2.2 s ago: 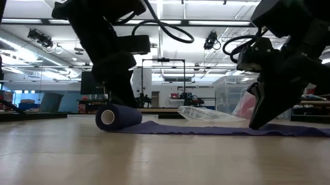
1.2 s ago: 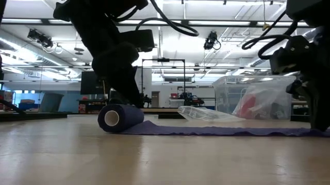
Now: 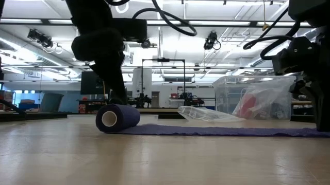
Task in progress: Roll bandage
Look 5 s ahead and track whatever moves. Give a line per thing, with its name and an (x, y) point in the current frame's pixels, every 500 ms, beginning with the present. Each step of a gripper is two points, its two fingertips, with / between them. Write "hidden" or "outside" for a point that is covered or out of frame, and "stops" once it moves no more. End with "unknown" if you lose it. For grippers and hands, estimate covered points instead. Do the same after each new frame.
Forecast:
purple bandage roll: (118, 118) (120, 119) (120, 119) (120, 119) (120, 119) (121, 119) (127, 118) (128, 118) stops
robot's left gripper: (123, 97)/(123, 97) (130, 102)/(130, 102) (123, 101)/(123, 101) (127, 103)/(127, 103) (135, 101)/(135, 101) (125, 104)/(125, 104) (135, 107)/(135, 107) (121, 102)/(121, 102) (129, 108)/(129, 108) (135, 106)/(135, 106) (138, 104)/(138, 104)
robot's right gripper: outside outside outside outside outside outside outside outside outside outside (329, 126)/(329, 126)

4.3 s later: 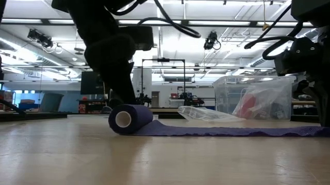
robot's left gripper: (135, 106)/(135, 106) (135, 106)/(135, 106) (145, 101)/(145, 101) (133, 97)/(133, 97) (131, 98)/(131, 98) (139, 104)/(139, 104) (162, 107)/(162, 107) (141, 90)/(141, 90) (136, 103)/(136, 103) (155, 98)/(155, 98) (132, 96)/(132, 96)
robot's right gripper: outside outside (320, 123)/(320, 123) (316, 121)/(316, 121) outside outside stops

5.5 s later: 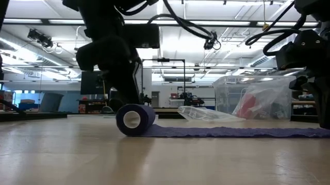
purple bandage roll: (136, 119) (140, 119) (140, 119) (141, 119) (144, 119) (148, 119) (150, 119) (160, 119) (161, 119) (159, 119) (156, 119)
robot's left gripper: (138, 105)/(138, 105) (154, 101)/(154, 101) (146, 102)/(146, 102) (148, 99)/(148, 99) (146, 107)/(146, 107) (153, 100)/(153, 100) (145, 107)/(145, 107) (159, 110)/(159, 110) (179, 100)/(179, 100) (159, 109)/(158, 109) (149, 93)/(149, 93)
robot's right gripper: (329, 129)/(329, 129) (329, 129)/(329, 129) (329, 129)/(329, 129) (329, 128)/(329, 128) (329, 128)/(329, 128) (328, 128)/(328, 128) (328, 128)/(328, 128) (328, 128)/(328, 128) (329, 128)/(329, 128) outside outside

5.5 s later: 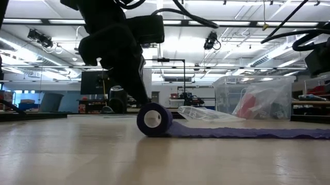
purple bandage roll: (154, 119) (157, 119) (160, 119) (165, 119) (174, 120) (177, 120) (177, 120) (177, 120) (177, 119) (181, 119) (190, 120)
robot's left gripper: (146, 104)/(146, 104) (153, 103)/(153, 103) (162, 106)/(162, 106) (167, 104)/(167, 104) (188, 107)/(188, 107) (158, 100)/(158, 100) (175, 99)/(175, 99) (161, 101)/(161, 101) (170, 102)/(170, 102) (187, 105)/(187, 105) (166, 103)/(166, 103)

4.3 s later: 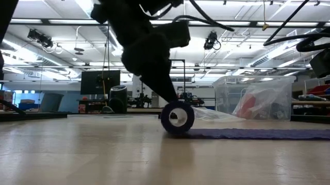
purple bandage roll: (177, 118) (188, 120) (195, 120) (202, 120) (204, 120) (211, 120) (216, 120) (217, 120) (217, 120) (217, 120) (221, 120)
robot's left gripper: (177, 105)/(177, 105) (194, 93)/(194, 93) (167, 113)/(167, 113) (186, 105)/(186, 105) (179, 109)/(179, 109) (193, 110)/(193, 110) (187, 103)/(187, 103) (196, 105)/(196, 105) (190, 105)/(190, 105) (198, 107)/(198, 107) (202, 112)/(202, 112)

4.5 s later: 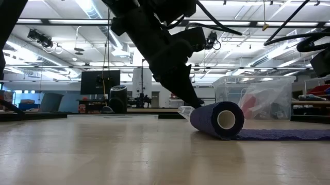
purple bandage roll: (217, 120) (221, 120) (225, 120) (228, 121) (228, 121) (228, 121) (237, 122) (237, 122) (237, 122) (237, 122) (242, 122)
robot's left gripper: (198, 107)/(198, 107) (202, 112)/(202, 112) (209, 107)/(209, 107) (207, 109)/(207, 109) (206, 110)/(206, 110) (206, 109)/(206, 109) (211, 106)/(211, 106) (200, 86)/(200, 86) (193, 97)/(193, 97) (201, 106)/(201, 106) (211, 95)/(211, 95)

